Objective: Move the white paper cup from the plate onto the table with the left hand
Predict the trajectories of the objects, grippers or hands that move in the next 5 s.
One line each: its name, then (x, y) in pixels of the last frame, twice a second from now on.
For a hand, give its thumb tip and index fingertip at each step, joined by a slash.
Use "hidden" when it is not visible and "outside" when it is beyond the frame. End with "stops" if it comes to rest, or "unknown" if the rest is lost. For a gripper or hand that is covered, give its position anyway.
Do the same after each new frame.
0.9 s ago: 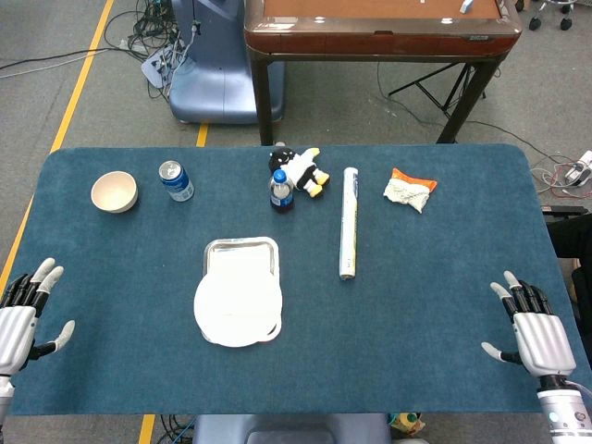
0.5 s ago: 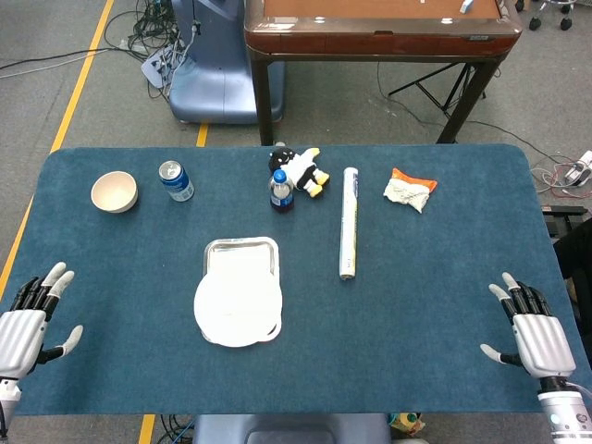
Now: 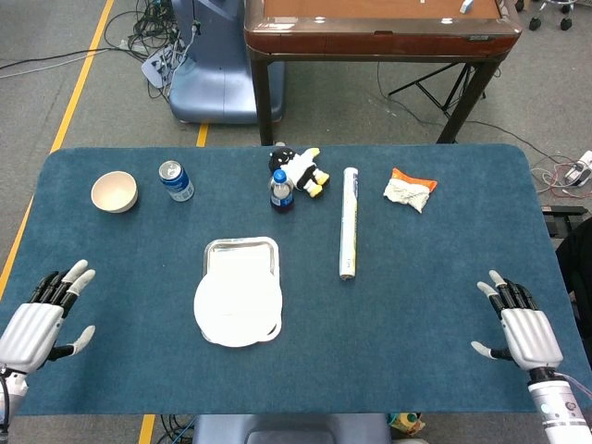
left robot hand: (92, 327)/(93, 272) (131, 327)/(143, 282) (164, 336)/(182, 296) (191, 335)/(213, 300) (207, 329)/(229, 297) (214, 327)/(235, 298) (214, 325)/(231, 299) (213, 322)/(225, 300) (212, 320)/(221, 300) (212, 319)/(218, 302) (210, 318)/(214, 302)
right robot hand: (473, 343)/(478, 284) (473, 342)/(480, 283) (474, 341)/(480, 283) (476, 339)/(483, 282) (479, 336)/(487, 280) stops

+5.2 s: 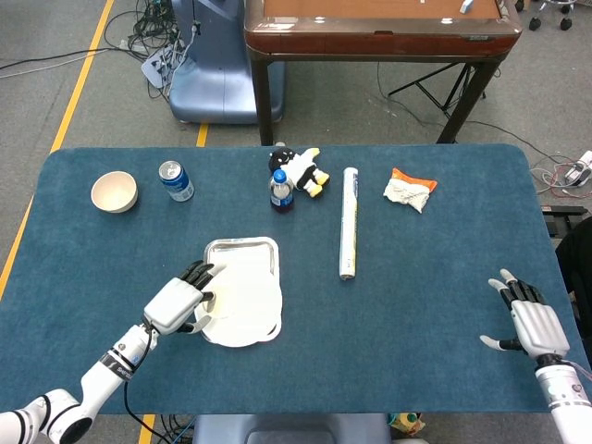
white paper cup: (222, 301) (216, 299) (207, 294) (197, 284) (186, 273) (179, 271) (174, 270) (175, 274) (181, 276) stops
left robot hand: (209, 317)/(213, 302) (208, 316)/(208, 302) (204, 312)/(204, 298) (194, 301)/(193, 288) (182, 288)/(181, 276) (175, 285)/(173, 274) (170, 285)/(169, 274) (172, 290)/(173, 277) (181, 295)/(187, 276) (185, 292)/(200, 265) (149, 298)/(160, 257)

